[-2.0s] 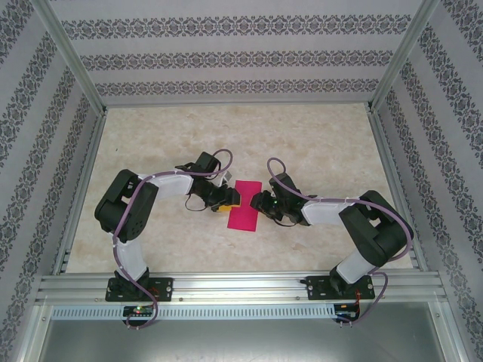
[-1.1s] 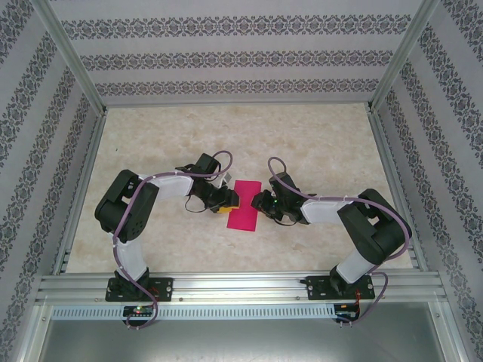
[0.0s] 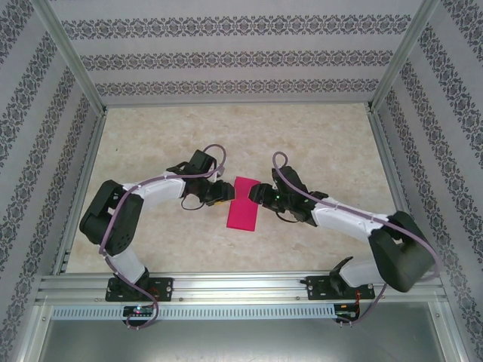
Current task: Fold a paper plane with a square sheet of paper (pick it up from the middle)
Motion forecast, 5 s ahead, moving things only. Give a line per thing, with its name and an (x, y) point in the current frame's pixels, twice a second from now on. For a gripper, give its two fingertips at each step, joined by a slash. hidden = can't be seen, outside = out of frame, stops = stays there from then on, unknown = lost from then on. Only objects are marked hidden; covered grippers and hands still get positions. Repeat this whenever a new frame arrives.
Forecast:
robot's left gripper: (225, 202)/(234, 199) (221, 202)/(231, 199) (225, 211)/(235, 207) (226, 214)/(236, 209) (227, 213)/(237, 209) (230, 213)/(239, 209) (235, 210)/(243, 205) (241, 201)/(247, 197) stops
robot's right gripper: (250, 195)/(260, 200) (244, 213)/(257, 210) (252, 213)/(263, 215) (255, 215)/(266, 218) (248, 212)/(254, 215) (249, 213)/(255, 215) (250, 211)/(256, 214) (245, 215)/(256, 217) (219, 222)/(234, 214) (230, 224)/(241, 217) (236, 218)/(236, 218)

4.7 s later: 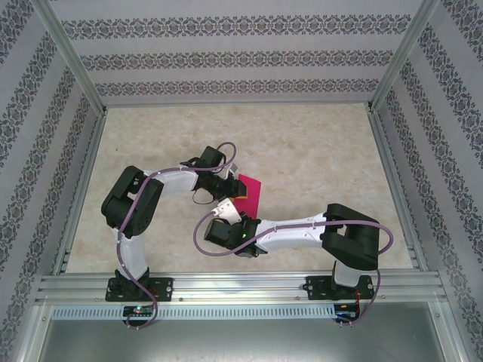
robot's left gripper: (241, 200)/(247, 197) (236, 198)/(244, 194) (226, 194)/(235, 191) (224, 203)/(232, 201) (227, 206)/(235, 203) (232, 211)/(237, 209) (237, 219)/(242, 218) (237, 222)/(242, 221) (232, 213)/(237, 212) (221, 209)/(228, 208) (208, 208)/(214, 207)
robot's right gripper: (234, 221)/(240, 217) (237, 217)/(238, 217) (242, 214)/(242, 214) (244, 211)/(244, 211) (251, 210)/(252, 210) (252, 211)/(252, 211) (253, 211)/(253, 211) (254, 209)/(254, 209) (252, 211)/(252, 211) (247, 213)/(248, 213) (237, 201)/(237, 201)

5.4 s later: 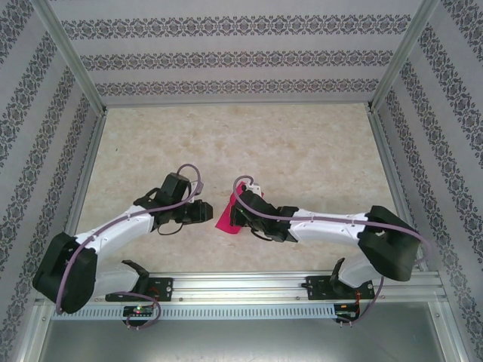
robot's left gripper: (208, 216)/(213, 215) (213, 224)/(217, 223) (218, 222)/(222, 221) stops
robot's right gripper: (233, 211)/(233, 211) (227, 217)/(227, 217) (229, 216)/(229, 216) (236, 216)/(236, 216) (242, 215)/(243, 215) (242, 215)/(242, 215) (244, 216)/(244, 216) stops

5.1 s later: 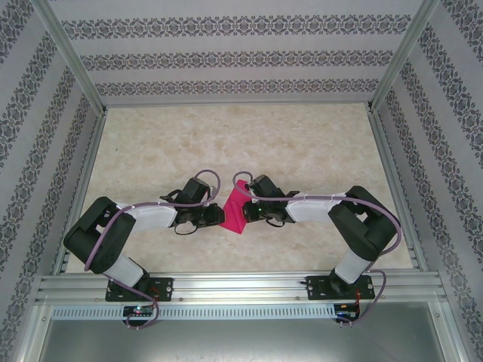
robot's left gripper: (220, 221)/(224, 220) (220, 221)/(224, 220) (228, 200)/(233, 199) (234, 204)/(238, 201) stops
robot's right gripper: (245, 213)/(245, 213) (244, 212)/(244, 212) (242, 211)/(243, 211) (240, 210)/(241, 210) (239, 210)/(241, 210) (242, 207)/(244, 207) (228, 220)/(228, 220) (230, 222)/(231, 222) (233, 225)/(234, 225) (228, 215)/(229, 215) (231, 219)/(232, 220)

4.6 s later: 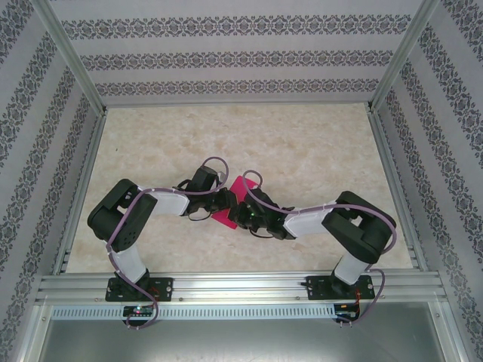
pink folded paper: (235, 202) (235, 202) (236, 203) (236, 204) (240, 211) stops
robot's left gripper: (233, 205)/(236, 203) (233, 204)/(236, 203) (232, 203)/(237, 201) (227, 195)/(233, 192) (222, 193)/(228, 190) (231, 211)/(236, 209) (236, 206)/(241, 204) (240, 215)/(244, 214) stops
robot's right gripper: (229, 216)/(230, 217) (231, 219)/(232, 220) (232, 221)/(232, 221) (232, 223)/(232, 224) (242, 231)/(243, 232) (240, 226)/(243, 227) (240, 228)/(243, 229) (240, 227)/(243, 228) (239, 226)/(242, 227) (241, 232)/(244, 233) (242, 237)/(245, 238)

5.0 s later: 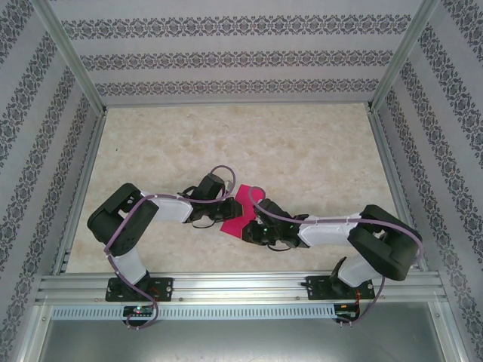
robot's left gripper: (238, 214)/(242, 213) (238, 215)/(242, 213) (238, 214)/(241, 213) (238, 214)/(241, 213) (233, 205)/(239, 203) (219, 205)/(227, 203) (222, 204)/(229, 201) (233, 208)/(238, 206) stops
robot's right gripper: (243, 237)/(245, 238) (241, 229)/(244, 230) (237, 235)/(240, 236) (243, 244)/(246, 245) (262, 220)/(271, 224) (261, 218)/(273, 224) (248, 214)/(260, 220) (242, 212)/(254, 219) (242, 218)/(249, 221) (234, 222)/(237, 223) (232, 225)/(236, 226)

